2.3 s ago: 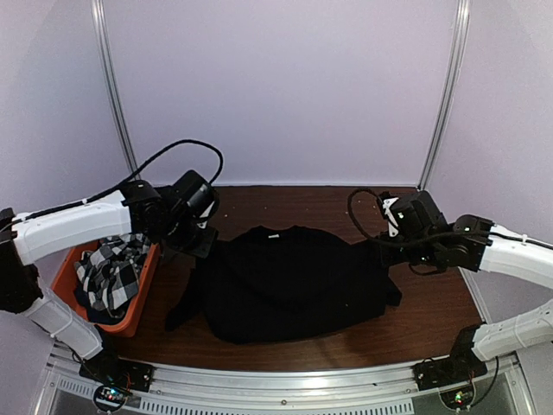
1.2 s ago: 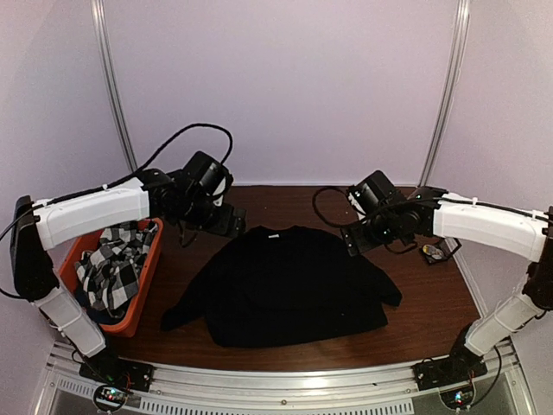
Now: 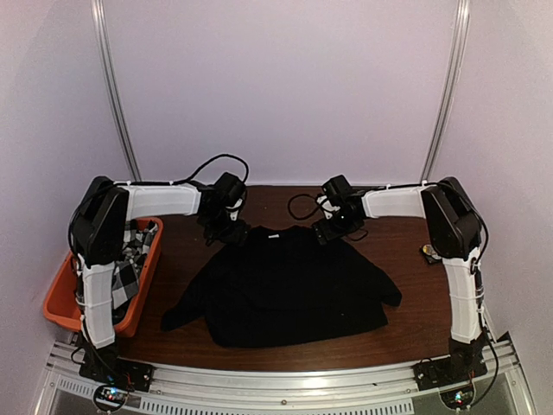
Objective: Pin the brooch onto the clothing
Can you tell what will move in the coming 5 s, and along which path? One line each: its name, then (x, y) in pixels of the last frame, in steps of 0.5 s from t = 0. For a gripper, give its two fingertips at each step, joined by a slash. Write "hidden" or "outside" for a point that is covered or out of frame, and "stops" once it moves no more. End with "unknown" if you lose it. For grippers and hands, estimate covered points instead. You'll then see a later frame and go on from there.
black shirt with blue star: (284, 290) (285, 289) (284, 285) (282, 276) (289, 234) (305, 202) (326, 205) (323, 210) (318, 233) (313, 256) (312, 260)
left gripper: (236, 246)/(247, 238) (227, 250)/(236, 249) (227, 239)/(231, 239) (229, 221)/(232, 220) (225, 172)/(227, 169) (213, 120)/(215, 116) (193, 113)/(193, 107) (190, 113)/(189, 106) (220, 151)/(221, 147) (247, 188)/(251, 186) (245, 200)/(252, 196)
right gripper: (315, 235)/(323, 245) (320, 237)/(325, 243) (327, 235)/(330, 238) (331, 232)/(334, 234) (353, 165)/(355, 168) (402, 119)/(403, 123) (454, 108)/(454, 113) (462, 111)/(462, 116) (417, 150)/(418, 155) (373, 188)/(376, 191) (356, 191)/(362, 194)

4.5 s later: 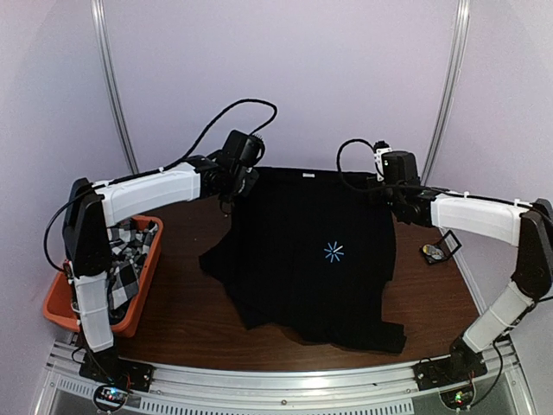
black shirt with blue star: (313, 256) (312, 259) (311, 263) (311, 264) (311, 264) (306, 261) (298, 259) stops
left gripper: (247, 188)/(251, 185) (245, 199)/(252, 196) (242, 210)/(253, 206) (249, 217)/(259, 212) (259, 229)/(270, 224) (252, 231)/(257, 229) (240, 232)/(247, 231) (240, 247)/(251, 245) (241, 278)/(252, 271) (235, 280)/(246, 267) (244, 316)/(256, 303)
right gripper: (374, 188)/(377, 191) (357, 190)/(363, 194) (340, 193)/(349, 197) (357, 210)/(361, 221) (371, 225)/(373, 237) (373, 236)/(375, 240) (373, 238)/(378, 243) (372, 233)/(381, 240) (376, 233)/(390, 239) (381, 217)/(389, 226) (377, 211)/(380, 225)

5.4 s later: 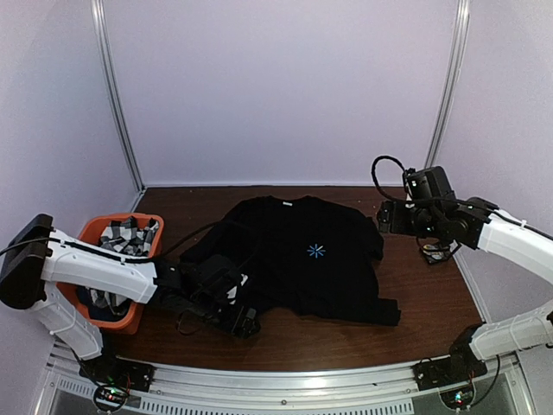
black shirt with blue star: (298, 259) (298, 259) (298, 259) (297, 258) (296, 258) (296, 259) (294, 260) (289, 265) (290, 278) stops
left gripper: (244, 336)/(257, 327) (250, 329)/(261, 317) (253, 317)/(256, 313) (243, 290)/(245, 287) (229, 285)/(231, 281) (231, 286)/(233, 283) (225, 285)/(227, 282) (204, 281)/(206, 277) (205, 300)/(208, 296) (219, 256)/(221, 243) (228, 239)/(239, 235)
right gripper: (378, 217)/(381, 232) (378, 216)/(382, 232) (375, 221)/(379, 238) (373, 250)/(376, 266) (366, 283)/(369, 299) (359, 309)/(367, 322) (360, 316)/(365, 323) (366, 292)/(369, 297) (365, 309)/(369, 313) (353, 267)/(359, 278) (341, 243)/(348, 253)

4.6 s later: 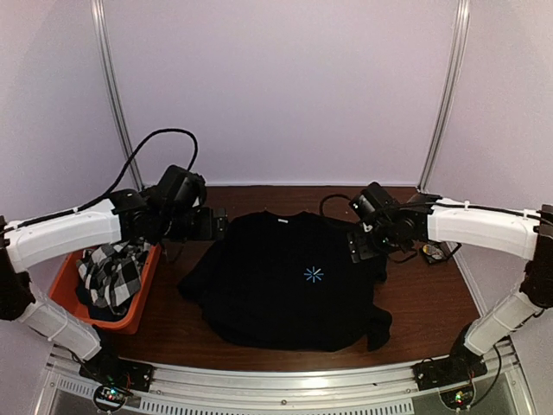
black shirt with blue star: (290, 282) (290, 282) (290, 280) (286, 273) (283, 269) stops
left gripper: (223, 237)/(226, 220) (228, 240)/(240, 238) (224, 236)/(231, 235) (217, 222)/(222, 221) (219, 208)/(227, 205) (227, 199)/(238, 192) (230, 220)/(241, 213) (232, 225)/(242, 219) (232, 225)/(241, 220) (231, 224)/(238, 220) (227, 219)/(238, 212)
right gripper: (349, 247)/(355, 262) (340, 243)/(347, 251) (341, 240)/(347, 243) (337, 227)/(342, 229) (332, 215)/(340, 221) (330, 209)/(342, 219) (327, 222)/(338, 231) (327, 224)/(336, 232) (330, 228)/(336, 233) (334, 229)/(338, 233) (337, 221)/(341, 225)

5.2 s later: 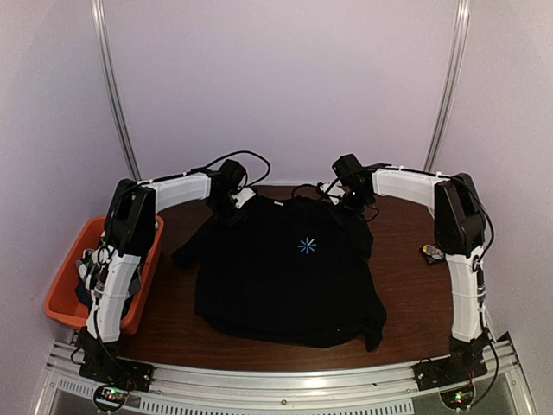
left gripper: (231, 227)/(243, 219) (235, 229)/(246, 222) (234, 226)/(241, 222) (229, 223)/(233, 220) (223, 222)/(228, 220) (224, 233)/(231, 230) (222, 222)/(233, 215) (222, 208)/(233, 198) (212, 229)/(224, 216) (205, 249)/(218, 231) (205, 254)/(218, 235)
right gripper: (337, 222)/(341, 226) (337, 222)/(341, 226) (337, 222)/(341, 226) (338, 225)/(342, 229) (339, 230)/(344, 233) (337, 231)/(343, 236) (334, 220)/(345, 229) (346, 203)/(354, 215) (387, 205)/(392, 217) (413, 232)/(427, 237) (418, 243)/(434, 249)

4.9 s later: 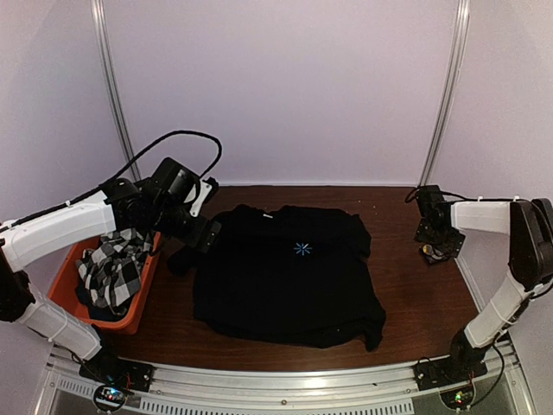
right gripper: (417, 241)/(434, 248) (418, 247)/(434, 252) (419, 248)/(434, 253) (420, 249)/(434, 254) (421, 250)/(434, 254) (422, 251)/(435, 254) (423, 251)/(435, 254) (423, 251)/(434, 254) (424, 252)/(432, 254) (425, 251)/(430, 252) (423, 242)/(427, 244)

